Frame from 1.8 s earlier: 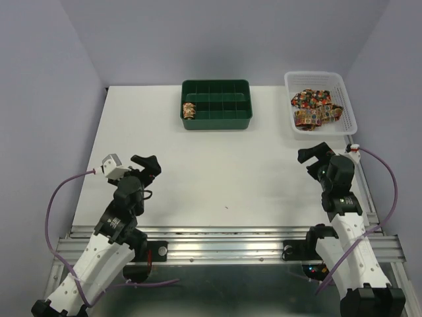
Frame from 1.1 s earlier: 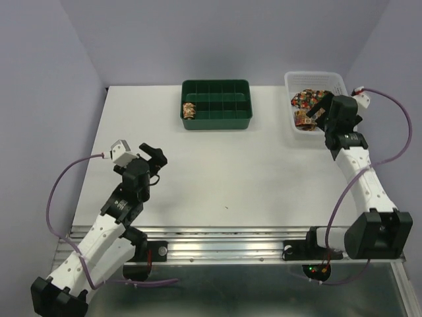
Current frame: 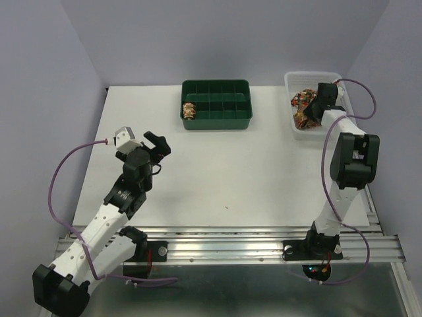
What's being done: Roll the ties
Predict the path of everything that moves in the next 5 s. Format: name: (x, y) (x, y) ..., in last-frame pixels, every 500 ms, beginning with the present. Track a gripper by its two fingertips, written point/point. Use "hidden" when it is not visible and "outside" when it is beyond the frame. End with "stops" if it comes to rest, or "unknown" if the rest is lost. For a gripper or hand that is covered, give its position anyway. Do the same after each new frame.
orange multicolour patterned tie: (314, 118) (268, 146) (234, 167) (234, 168) (235, 168) (236, 168) (248, 167) (241, 169) (222, 170) (216, 170) (216, 170)
robot's left gripper: (145, 148)/(163, 137) (149, 153)/(166, 143) (157, 159)/(173, 151) (180, 165)/(198, 159) (201, 154)/(218, 151) (211, 152)/(211, 152) (194, 160)/(194, 160) (183, 165)/(183, 165) (143, 173)/(144, 172) (169, 163)/(181, 154) (177, 169)/(189, 161)
robot's right gripper: (309, 113)/(309, 113) (280, 88)/(282, 88) (268, 153)/(286, 159) (248, 157)/(268, 156) (243, 148)/(264, 148) (249, 152)/(268, 154) (283, 168)/(299, 178) (305, 162)/(317, 180) (277, 148)/(295, 156) (262, 150)/(282, 155) (269, 152)/(275, 153)

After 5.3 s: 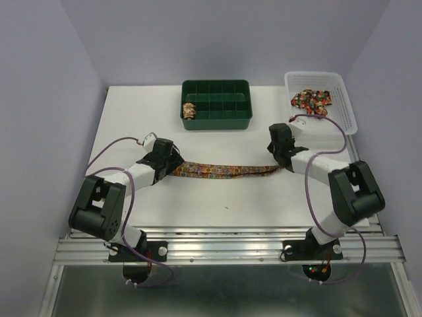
orange multicolour patterned tie: (215, 170) (193, 170) (181, 170) (180, 170) (182, 170) (183, 170) (188, 172) (189, 174) (188, 174) (188, 174) (198, 173)
robot's left gripper: (168, 169)/(180, 160) (146, 170)/(155, 159) (150, 167)/(161, 156) (181, 175)/(194, 168) (179, 175)/(192, 167) (179, 175)/(192, 167) (178, 176)/(191, 168) (176, 177)/(189, 169) (142, 168)/(155, 155) (127, 174)/(137, 160) (126, 166)/(134, 152)
robot's right gripper: (276, 143)/(278, 144) (299, 140)/(301, 142) (246, 147)/(249, 146) (259, 154)/(263, 154) (287, 173)/(292, 176) (246, 156)/(250, 157) (281, 163)/(294, 171) (277, 155)/(294, 166) (244, 171)/(261, 176) (258, 166)/(274, 176) (286, 166)/(300, 181)

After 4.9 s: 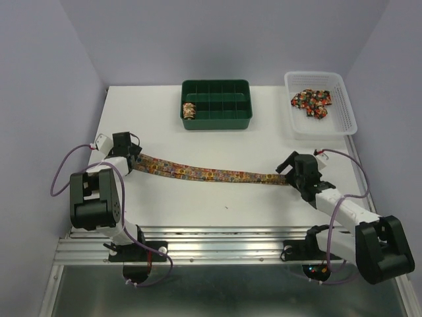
orange multicolour patterned tie: (196, 173) (204, 172) stops
robot's left gripper: (126, 167)/(134, 152) (126, 165)/(134, 150) (133, 158)/(145, 143) (167, 153)/(183, 145) (171, 152)/(188, 146) (174, 152)/(191, 146) (229, 166)/(229, 166) (284, 170)/(284, 170) (287, 172)/(287, 172) stops
robot's right gripper: (280, 166)/(295, 180) (289, 162)/(302, 177) (296, 161)/(312, 175) (300, 174)/(313, 186) (301, 179)/(306, 183) (305, 178)/(305, 178) (304, 167)/(304, 167) (304, 166)/(304, 166) (303, 168)/(303, 168) (296, 169)/(296, 169) (284, 173)/(284, 173)

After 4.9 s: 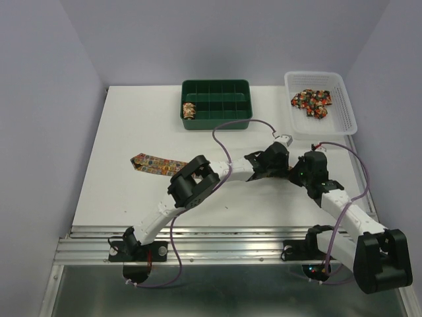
orange multicolour patterned tie: (208, 172) (202, 172) (202, 172) (199, 171) stops
robot's left gripper: (290, 173)/(290, 173) (277, 172)/(277, 172) (257, 168)/(257, 168) (258, 171)/(258, 171) (258, 171)/(258, 171) (256, 171)/(256, 171) (257, 172)/(264, 172) (255, 169)/(262, 168) (257, 170)/(264, 169) (262, 168)/(264, 168) (262, 168)/(262, 168)
robot's right gripper: (286, 173)/(286, 173) (286, 173)/(286, 173) (286, 171)/(286, 171) (275, 176)/(275, 176) (271, 169)/(271, 169) (266, 175)/(266, 175) (265, 171)/(265, 171) (263, 173)/(263, 173) (263, 173)/(264, 174) (262, 173)/(263, 174) (266, 168)/(272, 171)

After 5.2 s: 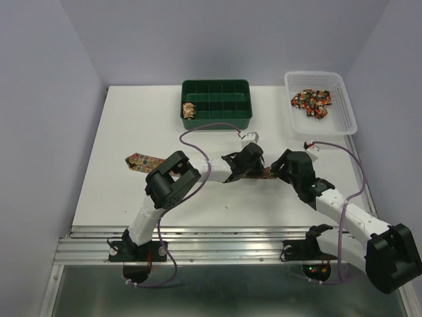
robot's left gripper: (262, 169)/(262, 169) (261, 170)/(262, 169) (260, 170)/(261, 170) (258, 172)/(260, 172) (258, 174)/(262, 174) (257, 177)/(263, 177) (261, 177)/(261, 177) (264, 176)/(264, 176) (264, 176)/(264, 176) (263, 176)/(263, 176) (260, 175)/(260, 175)
robot's right gripper: (273, 164)/(284, 170) (274, 167)/(284, 176) (272, 168)/(278, 175) (275, 177)/(278, 180) (274, 177)/(276, 179) (274, 178)/(276, 180) (273, 176)/(276, 180) (280, 177)/(287, 184) (281, 170)/(288, 174) (276, 174)/(281, 177) (272, 174)/(278, 177)

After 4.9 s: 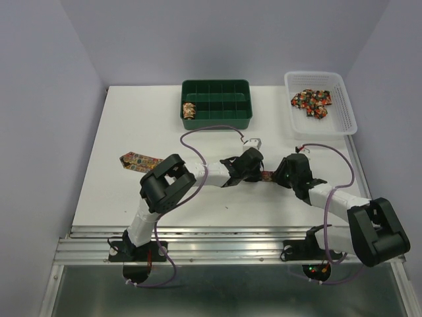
robot's left gripper: (260, 176)/(260, 176) (257, 175)/(257, 175) (251, 175)/(258, 176) (254, 175)/(257, 175) (259, 176)/(260, 176) (258, 174)/(258, 174) (259, 173)/(259, 173) (255, 171)/(256, 171) (254, 172)/(255, 172) (247, 173)/(247, 173) (240, 173)/(240, 173)
robot's right gripper: (273, 175)/(279, 177) (271, 175)/(272, 176) (271, 176)/(272, 176) (272, 177)/(272, 177) (271, 177)/(271, 177) (268, 174)/(268, 174) (261, 171)/(261, 171) (262, 168)/(262, 169) (256, 171)/(256, 171) (253, 176)/(253, 176) (251, 175)/(251, 175)

